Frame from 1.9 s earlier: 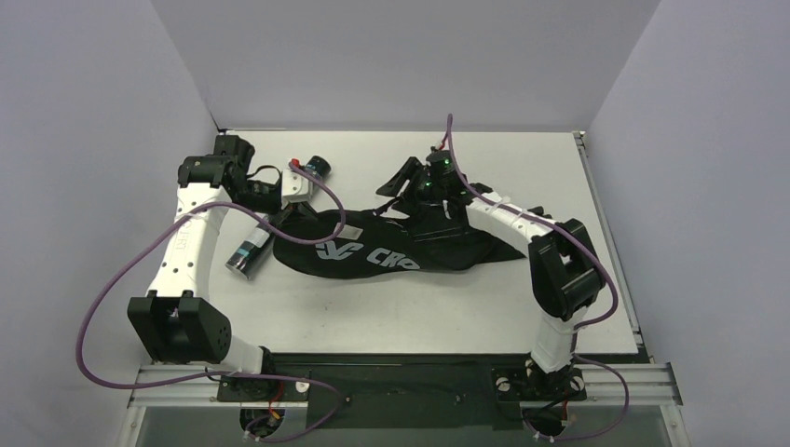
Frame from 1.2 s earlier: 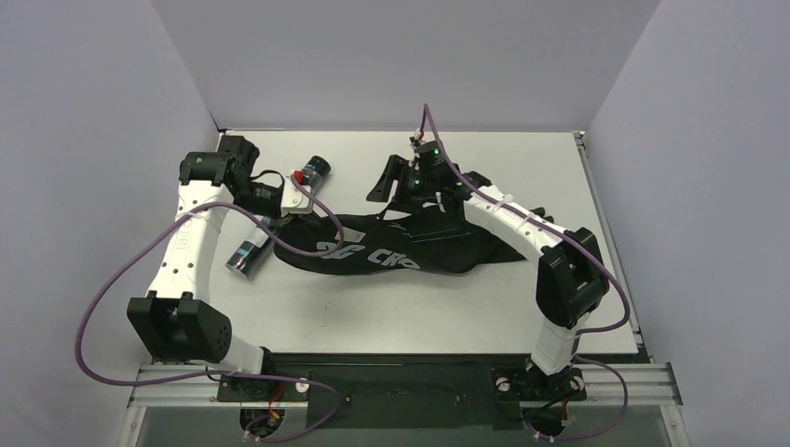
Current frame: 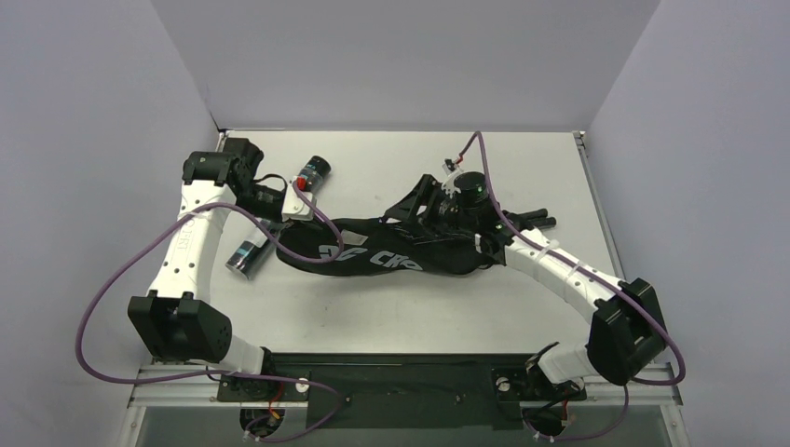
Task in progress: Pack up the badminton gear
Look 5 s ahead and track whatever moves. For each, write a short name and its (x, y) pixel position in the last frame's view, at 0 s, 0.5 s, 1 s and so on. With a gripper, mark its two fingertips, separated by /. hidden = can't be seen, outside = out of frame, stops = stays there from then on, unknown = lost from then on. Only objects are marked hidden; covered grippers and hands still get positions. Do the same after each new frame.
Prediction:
right gripper: (384, 216)/(400, 226) (384, 213)/(399, 227) (390, 224)/(404, 235) (402, 234)/(414, 244) (414, 242)/(424, 252) (404, 235)/(416, 246) (389, 222)/(404, 236) (392, 225)/(404, 237) (399, 231)/(407, 240) (403, 237)/(413, 246) (406, 241)/(415, 251)

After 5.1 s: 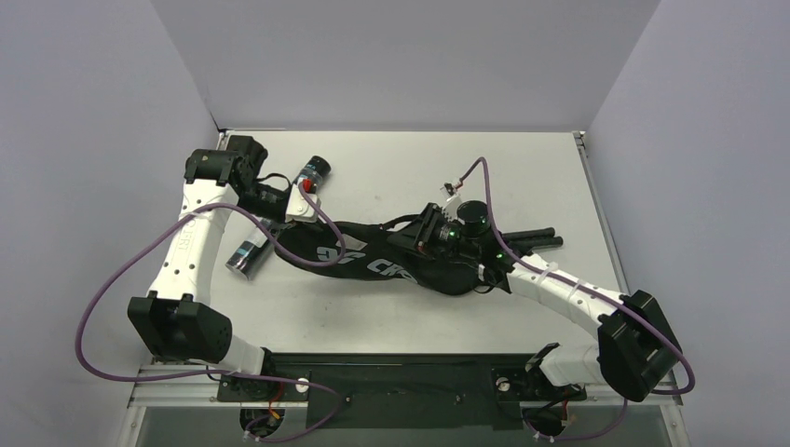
black Crossway racket bag: (395, 253) (395, 253) (398, 254) (400, 256) (385, 260) (379, 262) (380, 260) (380, 259) (380, 259) (380, 257) (388, 276)
black-handled badminton racket: (416, 245) (416, 245) (419, 246) (416, 249) (402, 254) (397, 256) (398, 253) (399, 252) (400, 252) (399, 252) (406, 266)
black-handled badminton racket: (421, 249) (421, 249) (423, 251) (421, 254) (407, 259) (402, 261) (403, 257) (404, 257) (405, 257) (404, 257) (410, 271)
left gripper: (296, 227)/(301, 223) (296, 227)/(301, 223) (297, 227)/(302, 223) (295, 226)/(300, 223) (269, 227)/(274, 223) (258, 227)/(263, 223) (258, 225)/(263, 221) (259, 225)/(264, 222) (261, 226)/(266, 222) (262, 226)/(267, 222) (336, 267)/(341, 263)
right gripper: (405, 241)/(413, 249) (413, 243)/(418, 248) (425, 243)/(430, 247) (442, 247)/(446, 251) (456, 246)/(464, 250) (433, 241)/(453, 246) (409, 224)/(434, 233) (419, 224)/(445, 235) (434, 229)/(458, 240) (442, 235)/(454, 242) (442, 231)/(452, 237)

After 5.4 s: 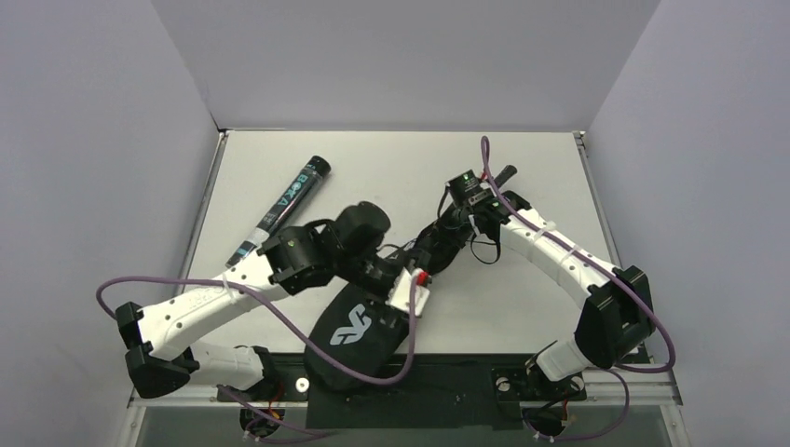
black Crossway racket bag: (395, 291) (403, 278) (410, 264) (408, 256) (404, 248) (402, 246) (405, 267) (405, 270) (407, 265) stops
black-handled badminton racket: (412, 278) (421, 267) (429, 256) (425, 247) (419, 238) (418, 233) (434, 247) (432, 247) (433, 238) stops
black-handled badminton racket: (416, 282) (424, 271) (433, 260) (429, 252) (424, 245) (423, 242) (440, 258) (439, 258) (441, 248) stops
left gripper: (395, 300)/(400, 295) (411, 315)/(416, 310) (427, 330)/(432, 325) (405, 304)/(410, 300) (380, 276)/(385, 273) (360, 254)/(365, 251) (364, 262)/(369, 259) (364, 261)/(369, 258) (361, 255)/(366, 253) stops
right gripper: (442, 227)/(451, 233) (450, 226)/(459, 232) (459, 225)/(467, 230) (456, 224)/(469, 232) (452, 222)/(470, 234) (444, 225)/(464, 239) (419, 244)/(435, 254) (428, 239)/(446, 252) (417, 245)/(435, 257) stops

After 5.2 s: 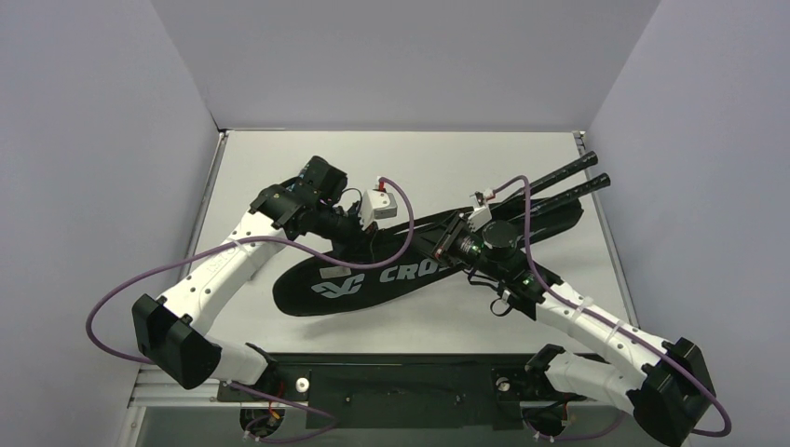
black Crossway racket bag: (407, 262) (410, 263) (409, 264) (406, 267) (402, 278) (394, 284) (390, 284) (389, 282) (377, 264) (363, 251) (359, 264)
black-handled badminton racket: (433, 233) (437, 233) (436, 237) (433, 246) (431, 263) hidden hidden hidden hidden (380, 237) (378, 252)
black-handled badminton racket: (441, 245) (444, 245) (443, 248) (439, 255) (436, 272) hidden hidden hidden hidden (383, 242) (380, 257)
left gripper: (358, 252)/(363, 249) (360, 252)/(365, 249) (360, 254)/(365, 252) (357, 259)/(366, 256) (359, 269)/(382, 264) (412, 274)/(436, 270) (432, 265)/(450, 261) (439, 269)/(447, 266) (430, 258)/(435, 256) (390, 249)/(395, 247) (375, 254)/(380, 251)
right gripper: (422, 240)/(436, 256) (439, 257)/(444, 262) (467, 250)/(472, 254) (472, 242)/(491, 256) (477, 254)/(493, 264) (472, 259)/(479, 269) (476, 261)/(482, 269) (475, 261)/(481, 269) (468, 240)/(477, 256) (520, 224)/(530, 240) (565, 244)/(570, 252)

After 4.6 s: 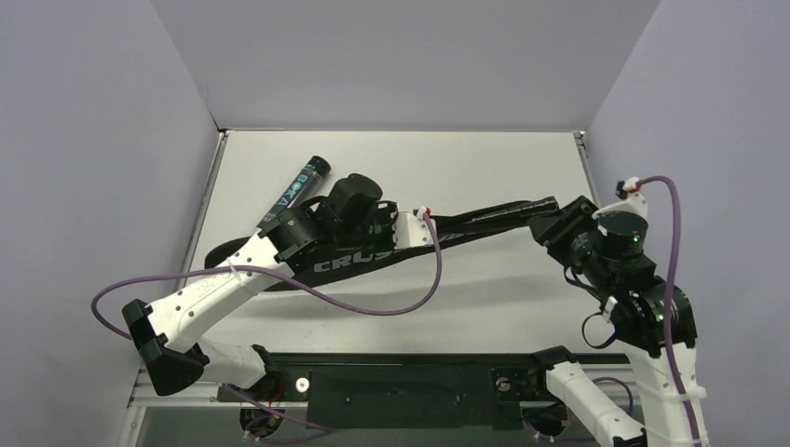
black Crossway racket bag: (362, 249) (359, 266) (358, 268) (358, 270) (353, 271) (342, 273) (334, 268) (340, 267) (349, 273) stops
black-handled badminton racket: (380, 237) (378, 253) (375, 256) (375, 257) (371, 261) (355, 266) (345, 261) (353, 259) (365, 264) stops
black-handled badminton racket: (383, 242) (380, 258) (378, 261) (378, 262) (373, 266) (358, 270) (347, 266) (356, 265) (369, 269) stops
left gripper: (384, 248)/(389, 246) (373, 255)/(378, 252) (366, 258)/(371, 256) stops
right gripper: (530, 222)/(539, 238) (568, 244)/(573, 251) (561, 213)/(566, 220) (541, 204)/(545, 209) (526, 201)/(530, 206) (500, 220)/(504, 225) (493, 229)/(497, 235) (515, 240)/(518, 245) (531, 230)/(533, 236) (520, 223)/(524, 230) (508, 221)/(512, 227)

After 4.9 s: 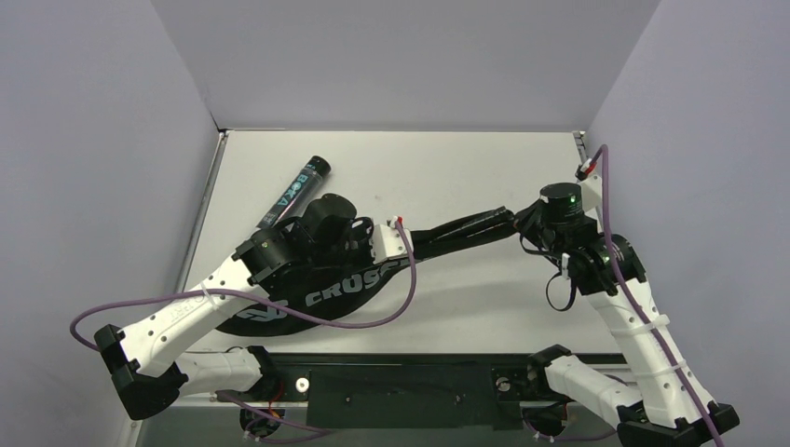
black Crossway racket bag: (347, 274) (338, 277) (345, 273) (347, 272) (340, 276) (325, 269) (335, 267) (342, 275) (334, 278) stops
right gripper: (512, 219)/(516, 225) (491, 230)/(495, 236) (521, 216)/(525, 224) (517, 212)/(520, 220) (498, 220)/(502, 226) (479, 258)/(483, 264) (480, 249)/(487, 258) (434, 235)/(451, 252) (407, 219)/(425, 240) (406, 232)/(414, 247) (406, 236)/(412, 248)

